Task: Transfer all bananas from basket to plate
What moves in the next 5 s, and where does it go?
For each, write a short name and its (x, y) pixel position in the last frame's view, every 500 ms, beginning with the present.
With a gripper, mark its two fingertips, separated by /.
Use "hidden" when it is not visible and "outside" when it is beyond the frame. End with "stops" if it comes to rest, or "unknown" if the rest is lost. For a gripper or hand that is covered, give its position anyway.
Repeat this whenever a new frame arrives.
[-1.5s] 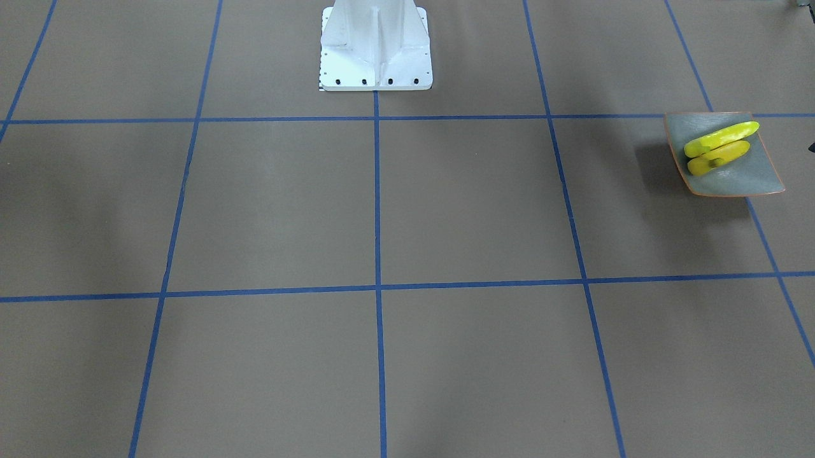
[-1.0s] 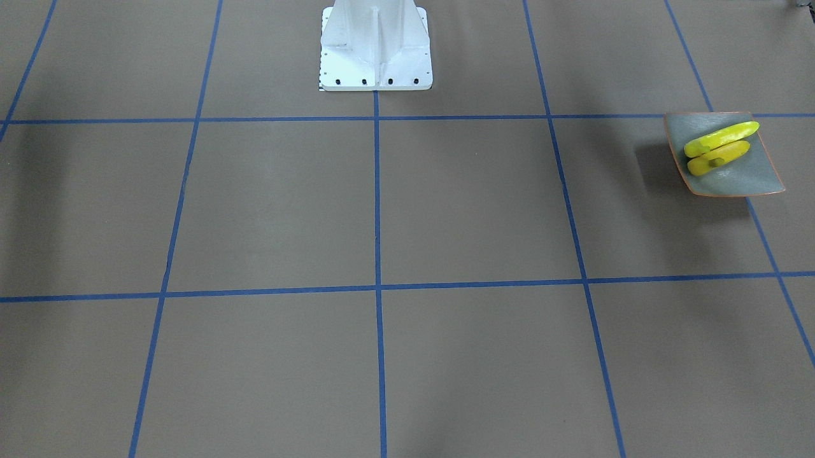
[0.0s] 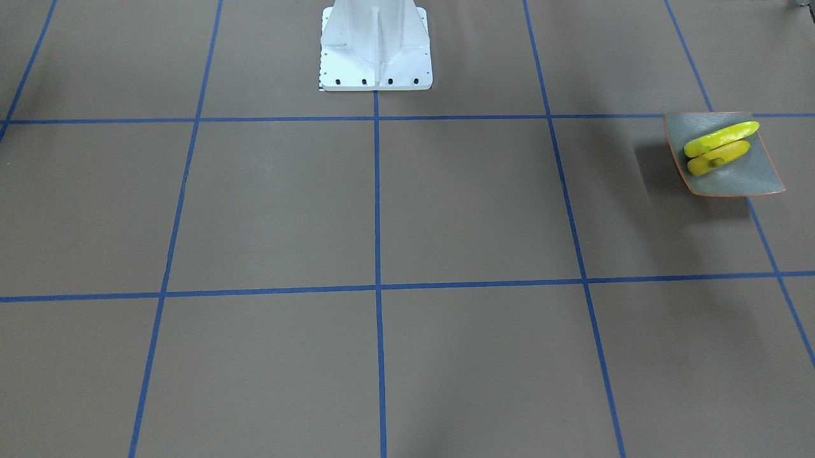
robot's left gripper: outside outside outside outside outside outside outside outside outside outside (811, 243)/(761, 231)

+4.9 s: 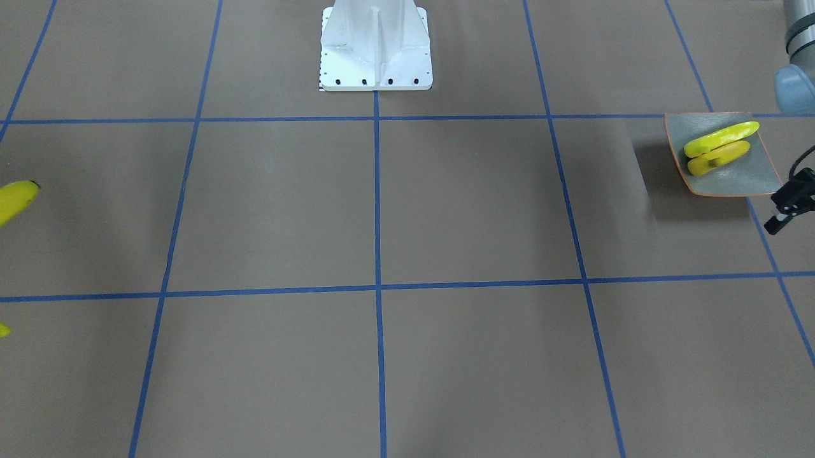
curved yellow banana: (3, 242) (116, 232) (230, 221) (323, 209) (357, 191) (390, 173) (401, 166) (405, 162) (409, 158) (478, 147) (568, 136)
robot's left gripper: outside/(773, 233) (708, 239)/(662, 228) (567, 205)/(523, 187) (480, 169)/(438, 136) (445, 144)/(408, 104) (436, 131)/(399, 90) (427, 122)/(393, 82) (414, 116)/(398, 97) (414, 118)/(400, 102) (446, 118)/(433, 104) (554, 110)/(541, 96)
robot's right gripper: outside (118, 247)/(90, 250) (256, 225)/(229, 228) (339, 189)/(313, 194) (374, 169)/(349, 174) (404, 150)/(378, 157) (415, 142)/(389, 150) (417, 135)/(391, 144) (422, 128)/(386, 141) (386, 131)/(330, 154) (280, 188)/(222, 206)

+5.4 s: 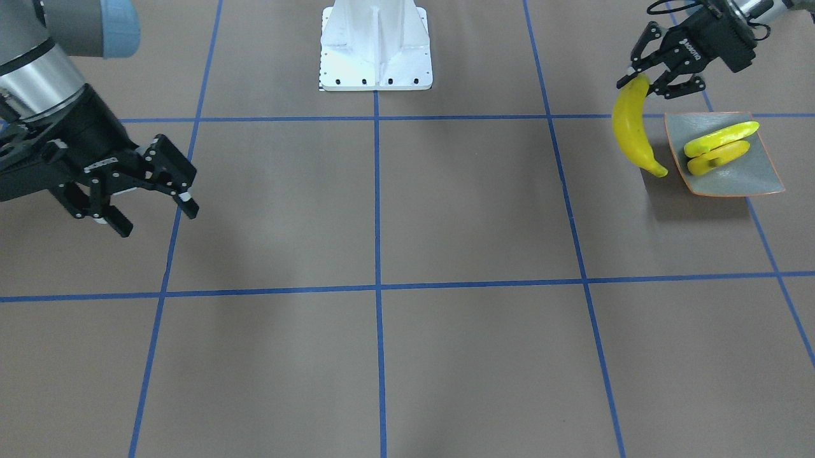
curved yellow banana: (632, 127) (668, 124) (704, 121) (730, 119) (725, 122) (720, 126) stops
robot's left gripper: (631, 102)/(618, 89) (697, 92)/(685, 79) (741, 107)/(729, 96) (764, 118)/(753, 108) (762, 119)/(753, 110) (763, 120)/(753, 109) (768, 130)/(747, 106) (761, 166)/(728, 139) (808, 186)/(761, 159) outside/(807, 170) outside/(807, 164)
robot's right gripper: (190, 215)/(128, 233) (59, 225)/outside outside outside outside outside outside outside outside outside outside

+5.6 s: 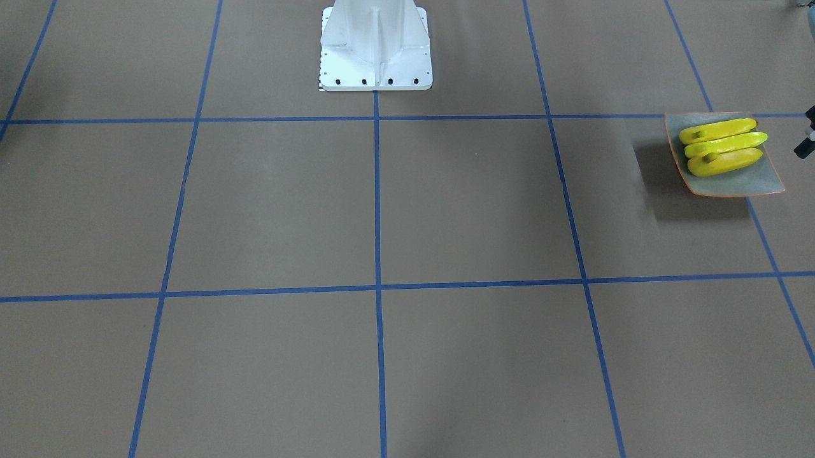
large golden yellow banana: hidden hidden hidden hidden hidden hidden hidden hidden hidden (233, 244) (305, 202)
robot's left gripper: outside/(801, 157) outside/(800, 151) outside/(798, 146) outside/(794, 132) outside/(791, 126) outside/(791, 128) outside/(780, 129) (740, 156)/(697, 127) (603, 160)/(565, 125) (475, 149)/(435, 112) (430, 137)/(390, 98)
robot's right gripper: outside outside outside outside outside outside outside outside (85, 274)/(62, 277) (236, 252)/(215, 253) (330, 204)/(306, 202)

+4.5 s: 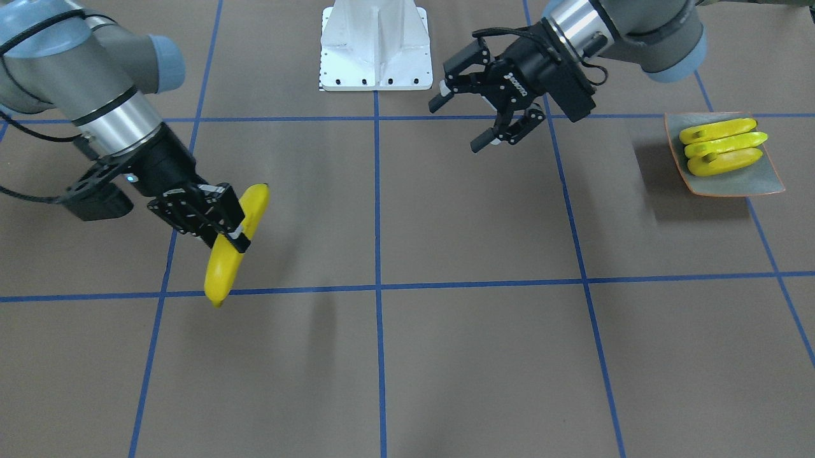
large golden yellow banana: (233, 244) (310, 199) (349, 173) (366, 159) (382, 147) (388, 146) (419, 145) (535, 144) (650, 143) (740, 142) (735, 139)
robot's left gripper: (469, 148)/(429, 110) (429, 137)/(389, 98) (422, 135)/(382, 96) (416, 132)/(376, 93) (406, 128)/(376, 98) (398, 122)/(379, 103) (416, 121)/(397, 102) (518, 111)/(501, 96) (660, 121)/(646, 112) (728, 122)/(720, 117) (738, 118)/(734, 112)
robot's right gripper: (244, 250)/(223, 250) (335, 201)/(310, 199) (371, 168)/(346, 166) (391, 152)/(366, 152) (399, 146)/(373, 146) (403, 139)/(369, 142) (383, 125)/(325, 135) (291, 174)/(232, 180) (191, 200)/(130, 204) (16, 208)/outside outside

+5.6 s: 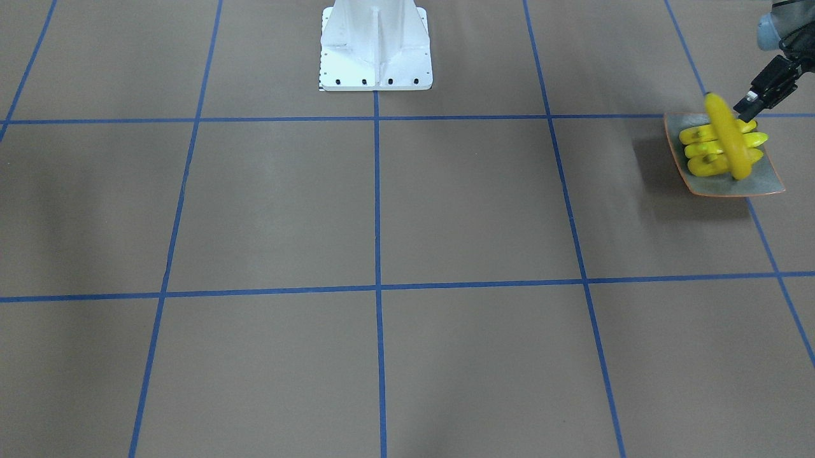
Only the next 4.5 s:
robot's left gripper: (742, 122)/(737, 113) (740, 120)/(732, 108) (744, 130)/(729, 112) (782, 150)/(751, 134) outside outside outside stops

